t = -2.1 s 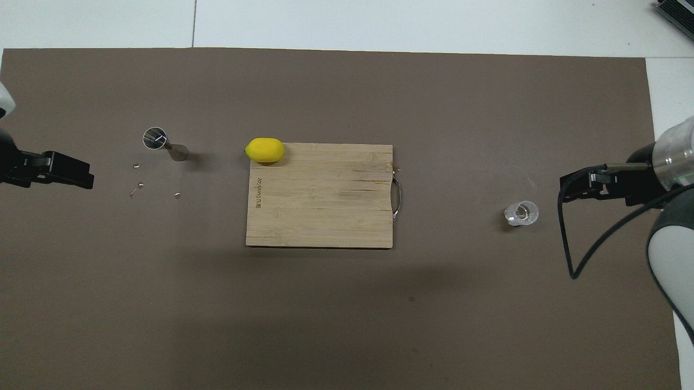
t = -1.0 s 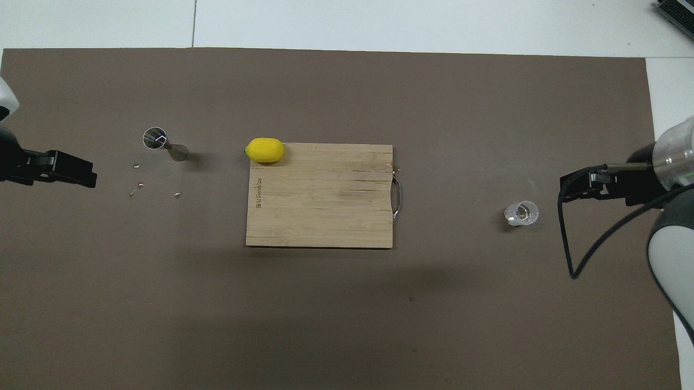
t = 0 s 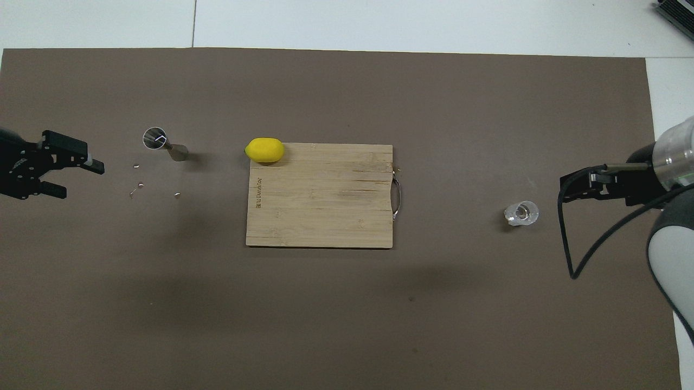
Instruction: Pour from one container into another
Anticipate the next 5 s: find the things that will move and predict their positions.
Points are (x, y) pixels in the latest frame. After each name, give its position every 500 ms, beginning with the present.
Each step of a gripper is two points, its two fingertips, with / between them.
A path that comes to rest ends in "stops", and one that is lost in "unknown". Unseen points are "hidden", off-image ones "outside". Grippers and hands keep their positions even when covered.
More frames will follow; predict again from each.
steel jigger: (166, 144) (166, 144) (166, 144) (166, 144) (166, 144) (166, 144) (166, 144) (166, 144) (166, 144) (169, 142) (222, 141)
robot's left gripper: (99, 169)/(62, 191) (109, 138)/(105, 185) (113, 132)/(123, 173) (130, 137)/(142, 175) (132, 131)/(148, 166) (149, 132)/(163, 167) (146, 128)/(162, 162) (148, 123)/(166, 156) (149, 124)/(165, 153) (156, 128)/(166, 145) (202, 113)/(209, 134)
robot's right gripper: (626, 198)/(565, 195) (626, 198)/(565, 195) (626, 198)/(565, 195) (626, 198)/(565, 195) (626, 198)/(565, 195) (626, 198)/(565, 195) (626, 198)/(566, 195) (627, 198)/(566, 195) (627, 198)/(566, 195) (627, 198)/(566, 195) (646, 198)/(586, 193)

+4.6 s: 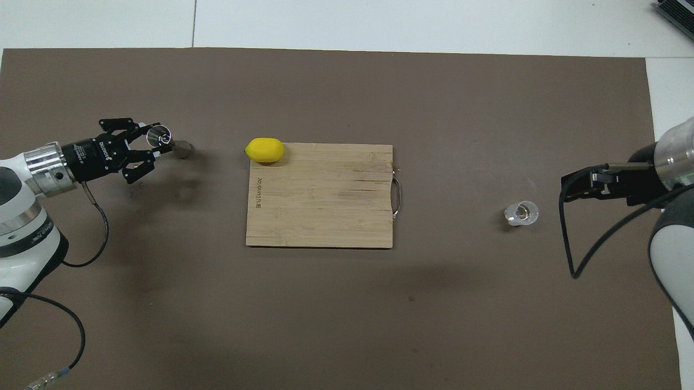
steel jigger: (169, 142) (234, 141) (298, 140) (344, 155) (359, 165) (362, 170) stops
robot's left gripper: (158, 125)/(167, 144) (217, 114)/(223, 136) (295, 123)/(300, 145) (348, 140)/(356, 160) (361, 152)/(369, 172) (359, 151)/(370, 178) (345, 135)/(361, 173) (303, 127)/(312, 171) (233, 121)/(233, 166) (166, 91)/(157, 136) (158, 101)/(125, 133)
robot's right gripper: (627, 198)/(567, 195) (652, 198)/(592, 193) (676, 199)/(616, 186) (673, 216)/(622, 183) (627, 217)/(605, 171) (597, 223)/(586, 181) (575, 231)/(567, 191) (562, 240)/(554, 202) (551, 239)/(543, 202) (541, 239)/(533, 202) (535, 235)/(527, 198)

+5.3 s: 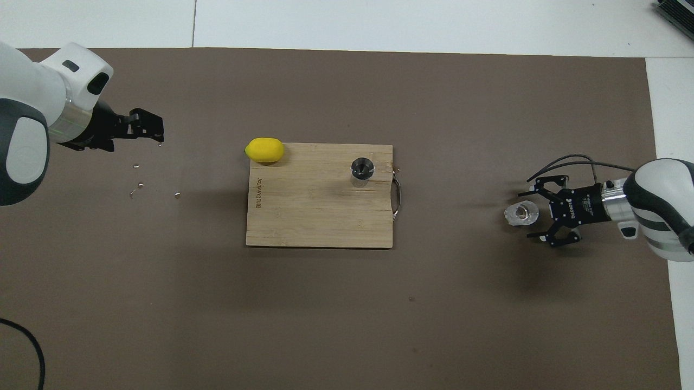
small clear glass: (522, 213) (522, 213) (523, 215) (520, 206) (486, 175) (451, 154) (419, 145) (397, 149) (385, 162) (386, 166) (384, 168)
robot's left gripper: (158, 134)/(112, 144) (127, 178)/(74, 178) (105, 188)/(47, 188) (98, 189)/(40, 190) (95, 188)/(35, 189) (91, 176)/(32, 175) (91, 176)/(32, 175) (86, 181)/(26, 181) stops
robot's right gripper: (528, 233)/(520, 197) (525, 233)/(516, 197) (519, 226)/(514, 207) (521, 219)/(517, 199) (484, 188)/(483, 167) (448, 169)/(449, 147) (417, 156)/(421, 134) (399, 162)/(400, 139) (392, 172)/(390, 149) stops

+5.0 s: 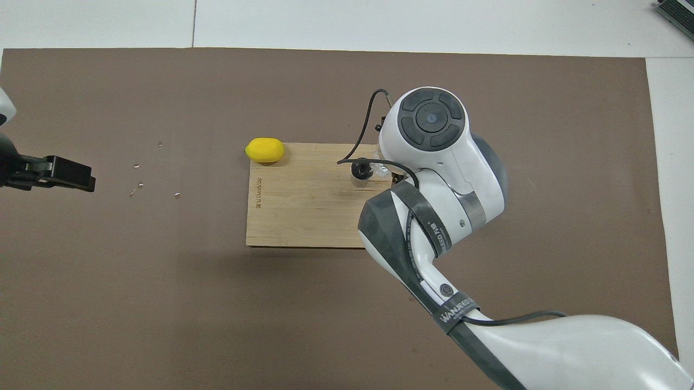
small clear glass: (384, 168) hidden hidden hidden hidden (383, 164) (384, 159) (385, 149) (419, 145) (480, 175) (508, 193)
robot's right gripper: (396, 172)/(390, 149) (391, 175)/(383, 154) (394, 170)/(384, 149) (395, 169)/(385, 148) (393, 172)/(384, 151) (395, 170)/(388, 147) (394, 169)/(388, 147) (393, 164)/(388, 141) (423, 155)/(420, 133) (478, 189)/(475, 168) (512, 207)/(509, 187)

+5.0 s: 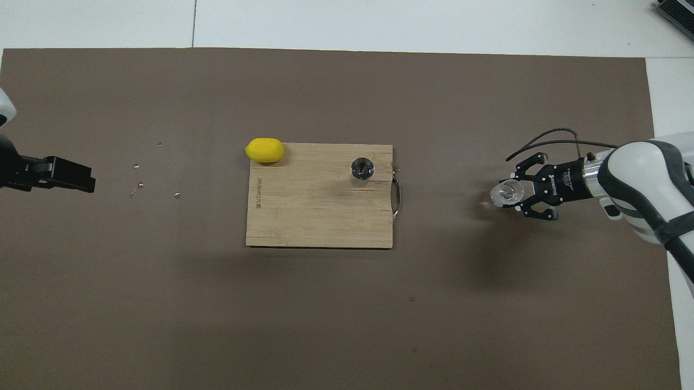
small clear glass: (507, 193) (528, 202) (531, 204) stops
robot's right gripper: (512, 207)/(509, 187) (524, 212)/(522, 193) (534, 221)/(529, 184) (556, 231)/(540, 196) (566, 230)/(540, 200) (570, 219)/(545, 190) (567, 212)/(539, 187) (563, 199)/(525, 183) (568, 201)/(523, 188) (627, 182)/(570, 167) (634, 187)/(575, 174)

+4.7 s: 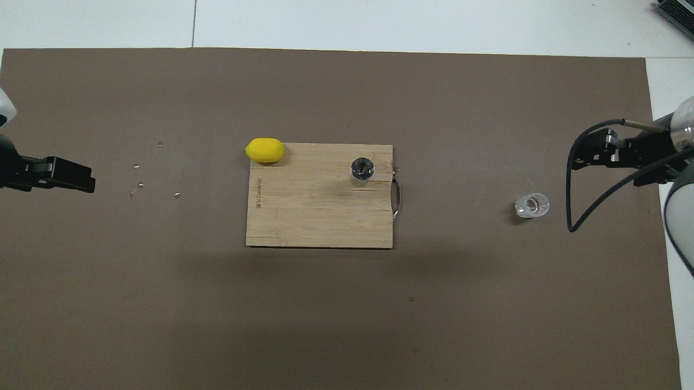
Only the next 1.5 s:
robot's right gripper: (635, 178)/(576, 163) (630, 194)/(571, 184) stops

